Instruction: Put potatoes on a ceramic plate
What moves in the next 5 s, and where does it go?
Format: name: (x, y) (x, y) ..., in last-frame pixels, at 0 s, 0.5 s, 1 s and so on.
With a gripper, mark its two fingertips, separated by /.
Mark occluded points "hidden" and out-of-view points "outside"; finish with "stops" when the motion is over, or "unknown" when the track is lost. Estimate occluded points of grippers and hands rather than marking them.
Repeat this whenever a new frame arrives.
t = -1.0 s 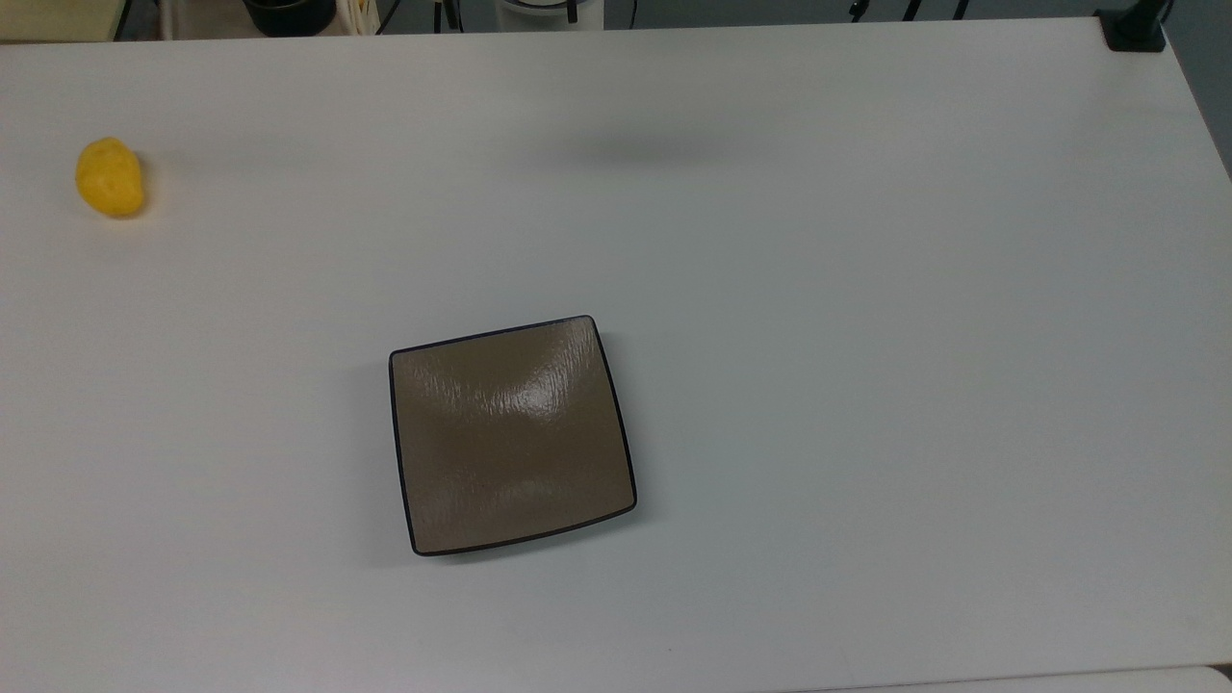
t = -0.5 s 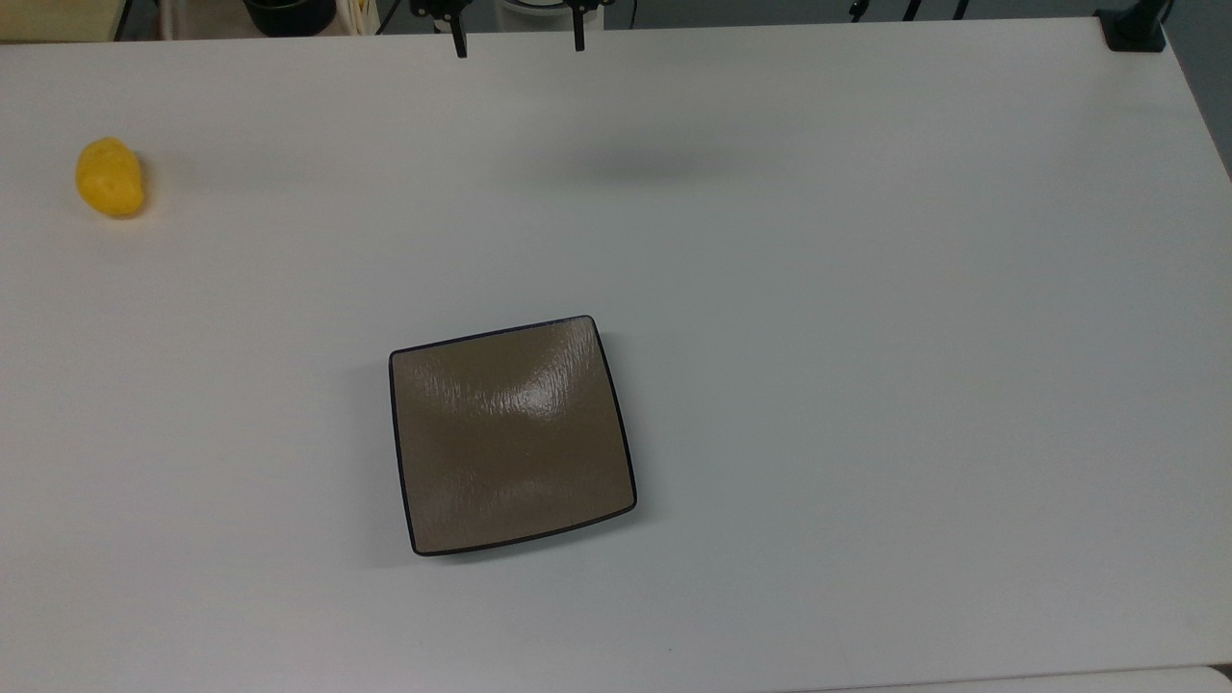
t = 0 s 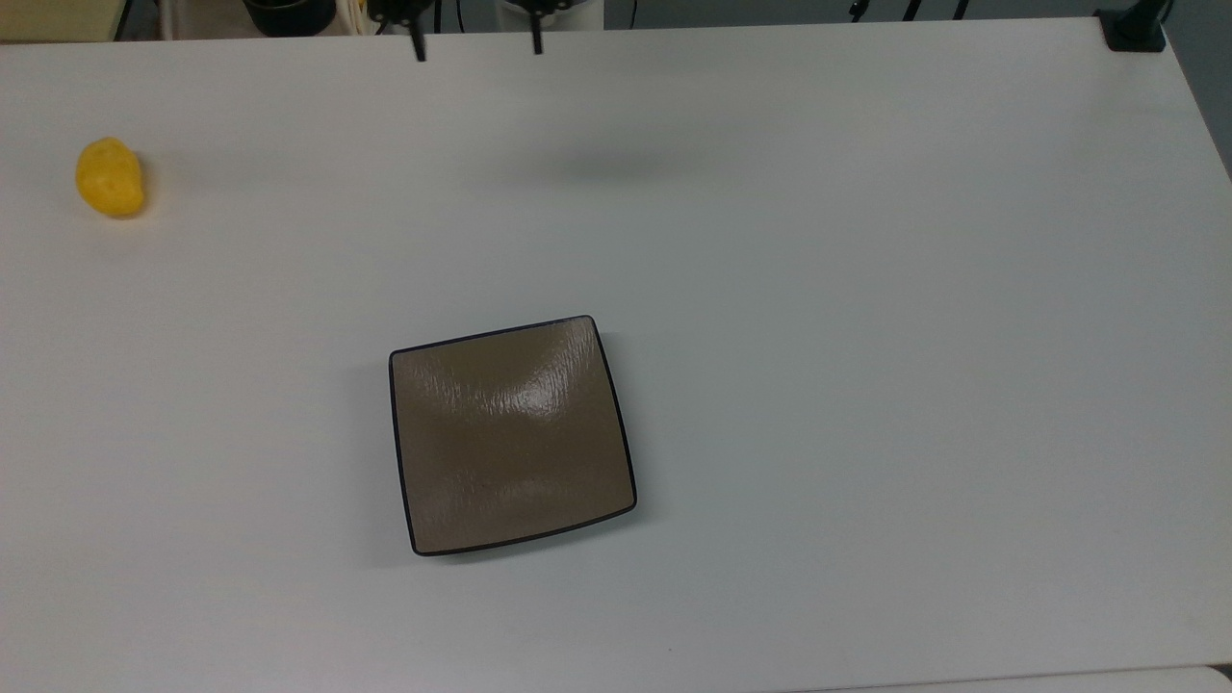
yellow potato: (112, 177) (112, 177) (112, 177) (112, 177) (112, 177) (112, 177) (113, 177) (115, 158) (114, 94) (197, 8) (305, 19)
gripper: (425, 57)/(530, 50) (264, 51)/(364, 25) (132, 46)/(235, 29) (88, 106)/(182, 87) (65, 141)/(157, 129) (61, 166)/(149, 159) (71, 189)/(154, 180) (85, 187)/(143, 180) (83, 118)/(146, 110) (174, 19)/(242, 5) (282, 37)/(351, 24)

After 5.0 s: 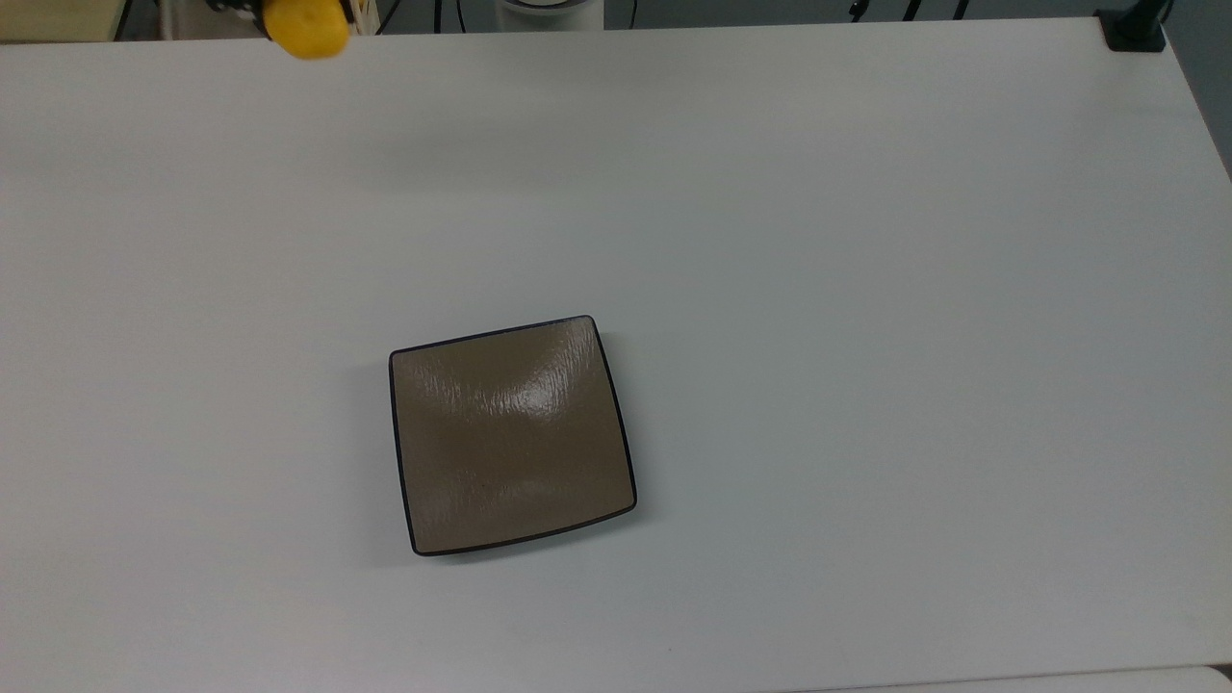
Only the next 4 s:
yellow potato: (304, 17) (384, 168) (459, 313) (488, 395) (511, 434) stops
gripper: (281, 37)/(350, 23) (354, 185)/(424, 178) (434, 335)/(499, 329) (465, 417)/(527, 413) (458, 430)/(549, 423) (447, 412)/(544, 406) (429, 213)/(537, 208) outside/(541, 13) outside

